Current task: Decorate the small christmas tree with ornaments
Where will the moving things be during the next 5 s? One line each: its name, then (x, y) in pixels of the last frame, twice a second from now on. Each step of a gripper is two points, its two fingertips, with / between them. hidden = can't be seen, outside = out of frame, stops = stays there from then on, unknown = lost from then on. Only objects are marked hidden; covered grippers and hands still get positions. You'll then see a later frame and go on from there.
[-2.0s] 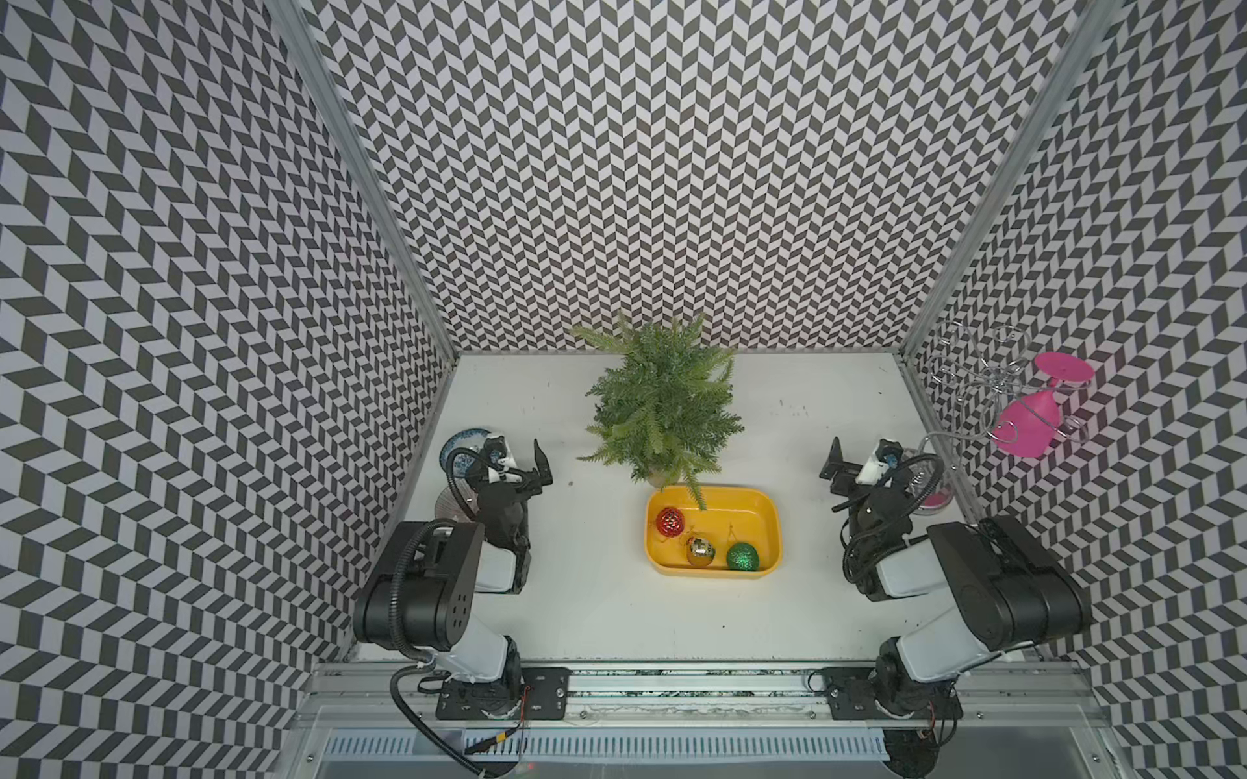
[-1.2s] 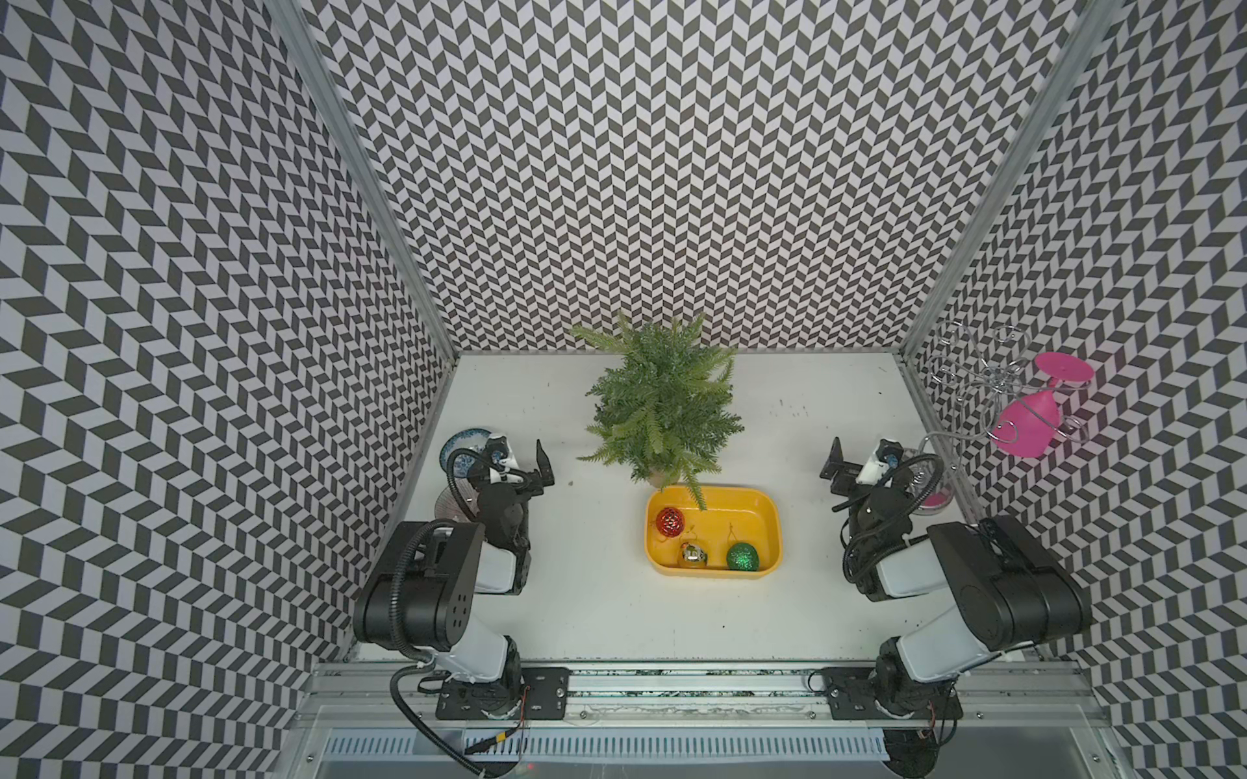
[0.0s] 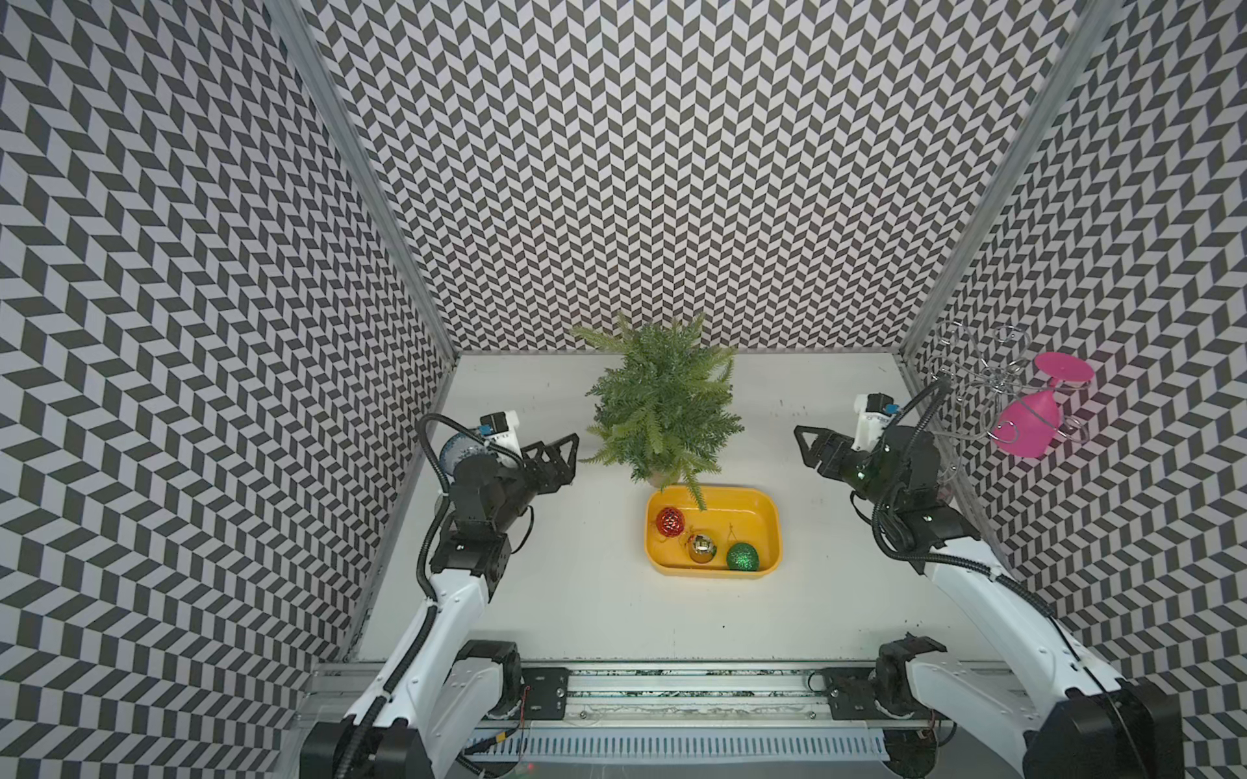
gold ball ornament: (701, 545) (699, 551) (698, 551) (701, 553) (701, 555) (704, 550) (712, 528) (716, 490) (723, 430) (742, 395) (731, 376)
robot's left gripper: (543, 444)/(576, 437) (574, 509)/(600, 500) (578, 527)/(604, 514) (579, 527)/(605, 514) (578, 527)/(604, 514) (577, 526)/(603, 513) (571, 498)/(598, 489) (578, 467)/(602, 465) (605, 434)/(626, 438) (636, 416)/(657, 423) (638, 382)/(659, 388)
robot's right gripper: (794, 429)/(821, 437) (733, 508)/(757, 506) (701, 553)/(727, 544) (685, 560)/(713, 549) (685, 559)/(710, 549) (688, 555)/(712, 545) (694, 532)/(718, 521) (699, 497)/(722, 484) (705, 434)/(729, 423) (725, 397)/(749, 391) (713, 379)/(734, 373)

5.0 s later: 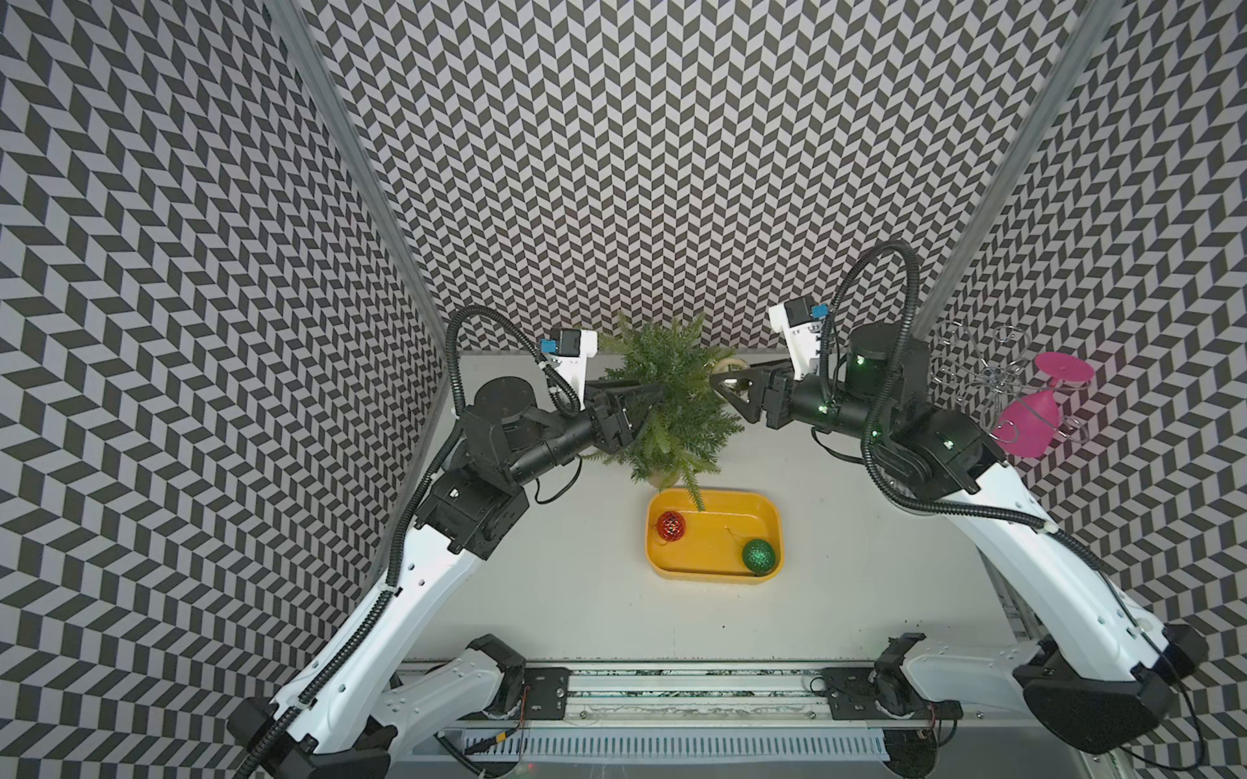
gold ball ornament: (731, 376) (710, 357) (692, 352) (690, 351) (696, 352) (704, 369) (708, 383) (713, 397) (711, 406) (701, 409) (699, 405)
robot's left gripper: (638, 382)/(659, 388) (634, 374)/(657, 378) (618, 370)/(642, 372) (614, 371)/(638, 373) (615, 375)/(638, 376) (616, 375)/(639, 376) (618, 376)/(640, 377) (619, 376)/(640, 377) (619, 378)/(641, 378) (619, 383)/(641, 383) (615, 403)/(638, 405)
robot's right gripper: (713, 379)/(734, 373) (692, 360)/(711, 354) (677, 357)/(695, 351) (676, 350)/(696, 347) (681, 353)/(701, 351) (689, 367)/(708, 364) (690, 384)/(709, 380) (696, 396)/(715, 392) (695, 406)/(714, 402) (697, 404)/(719, 399) (724, 414)/(747, 409)

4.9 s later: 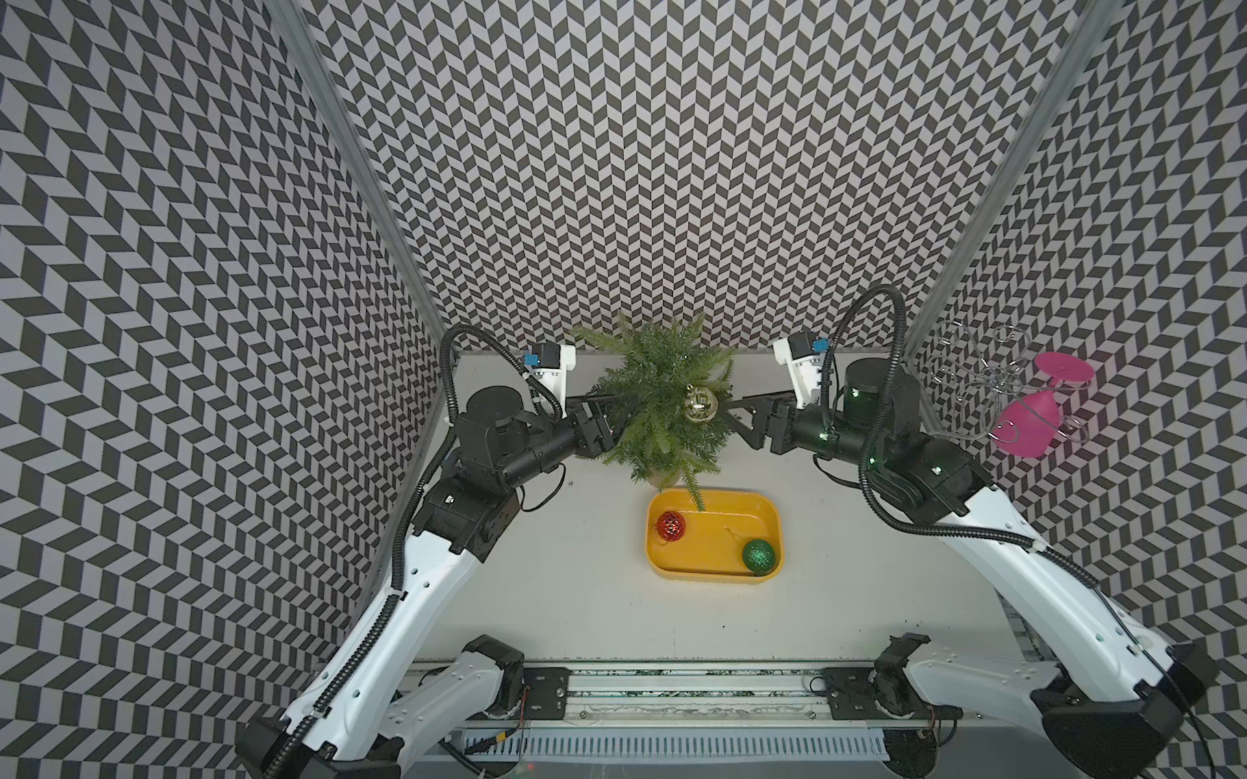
red ball ornament: (670, 526) (670, 526) (670, 526) (670, 526) (670, 526) (670, 526) (670, 526) (670, 526) (684, 516) (716, 501) (718, 456)
robot's left gripper: (616, 398)/(638, 399) (611, 428)/(634, 434) (606, 479)/(628, 485) (610, 514)/(632, 516) (611, 518)/(633, 518) (610, 522)/(633, 521) (610, 527)/(634, 525) (610, 527)/(633, 525) (609, 526)/(633, 524) (614, 505)/(635, 505) (619, 470)/(637, 473)
robot's right gripper: (719, 407)/(742, 402) (737, 442)/(761, 437) (736, 495)/(758, 491) (713, 544)/(734, 539) (683, 550)/(705, 543) (666, 534)/(689, 527) (658, 531)/(681, 525) (658, 531)/(678, 526) (669, 523)/(689, 518) (704, 510)/(724, 503) (704, 465)/(724, 454)

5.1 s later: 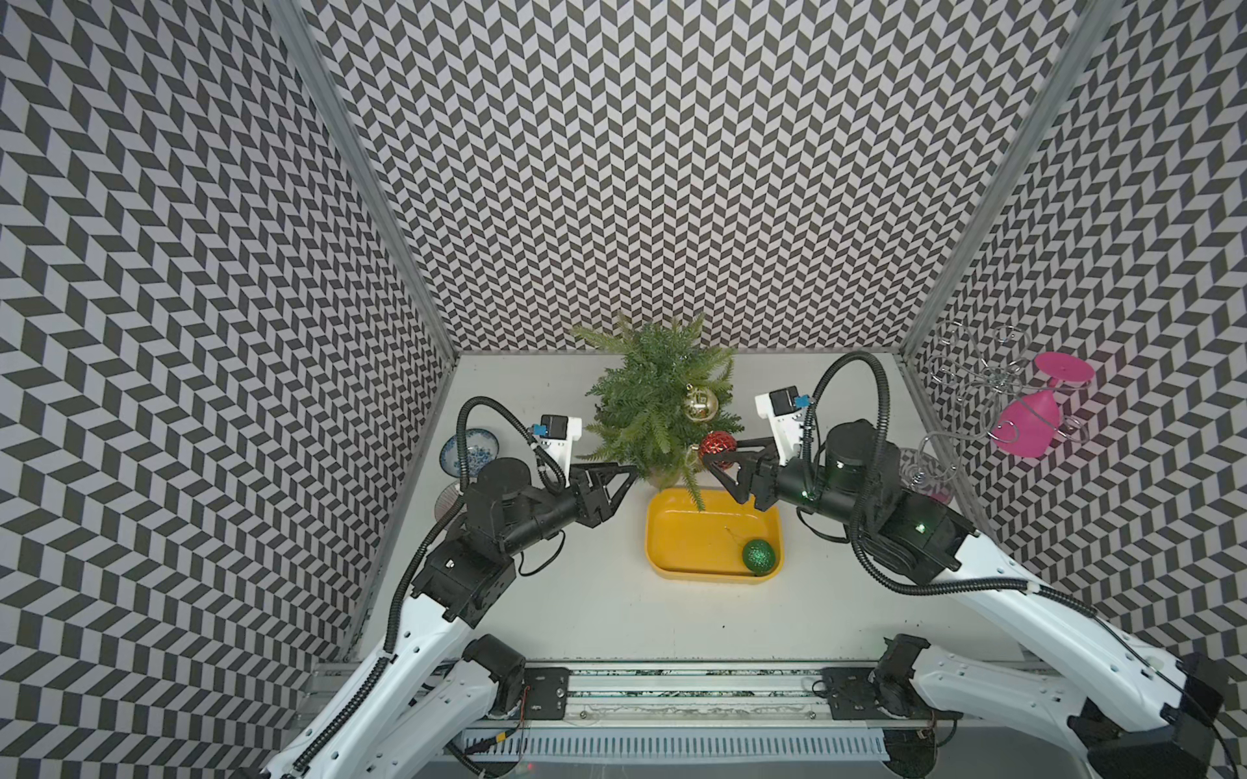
red ball ornament: (717, 450) (705, 412) (691, 372) (676, 347) (673, 347) (674, 344) (673, 340) (672, 339) (679, 346) (682, 358) (677, 370)
robot's left gripper: (619, 466)/(637, 470) (624, 436)/(643, 441) (617, 405)/(637, 408) (610, 401)/(630, 403) (609, 401)/(629, 403) (614, 402)/(633, 404) stops
robot's right gripper: (703, 460)/(723, 448) (690, 426)/(712, 413) (675, 384)/(699, 372) (659, 351)/(686, 341) (655, 352)/(683, 343) (657, 347)/(686, 338) (657, 343)/(686, 334) (656, 337)/(685, 328) (658, 360)/(687, 351) (668, 360)/(696, 350) (661, 377)/(689, 365)

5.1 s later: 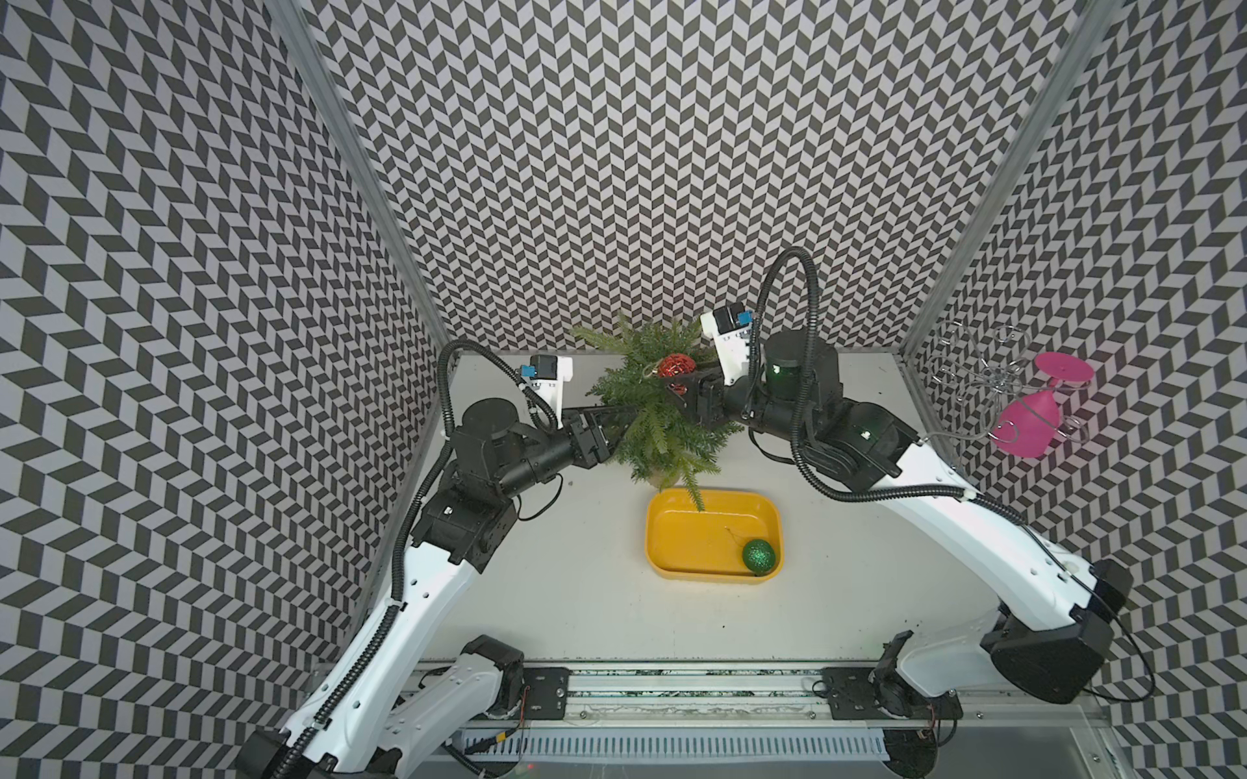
red ball ornament: (676, 372) (678, 401) (670, 419) (653, 428) stops
robot's left gripper: (617, 409)/(636, 410) (617, 408)/(636, 410) (617, 409)/(636, 410) (617, 410)/(636, 411) (615, 418)/(634, 420) (611, 442)/(630, 448) (632, 492)/(652, 502) (641, 526)/(663, 535) stops
robot's right gripper: (660, 382)/(687, 370) (664, 410)/(690, 397) (658, 425)/(683, 413) (657, 434)/(681, 420) (669, 436)/(693, 421) (700, 452)/(725, 439) (737, 475)/(764, 470) (741, 518)/(776, 518) (734, 542)/(771, 541) (726, 549)/(760, 548) (727, 553)/(762, 549)

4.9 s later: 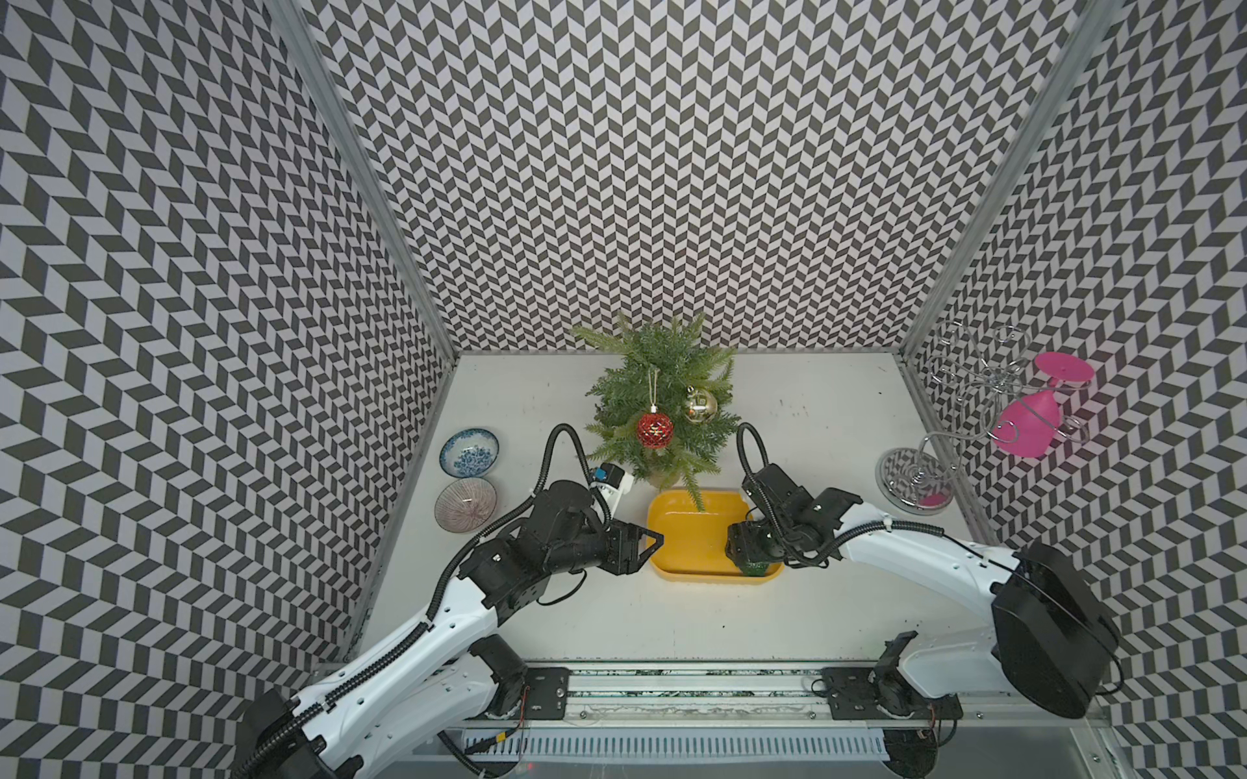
green ball ornament: (752, 559) (746, 559) (743, 557) (733, 542) (720, 532) (715, 531) (714, 527) (712, 524) stops
robot's right gripper: (727, 552)/(762, 549) (721, 559)/(754, 555) (723, 561)/(751, 556) (711, 531)/(738, 526) (700, 525)/(727, 521) (698, 530)/(727, 525) (699, 527)/(733, 521) (694, 525)/(727, 520) (692, 524)/(723, 519) (694, 524)/(721, 519) (706, 513)/(734, 509)

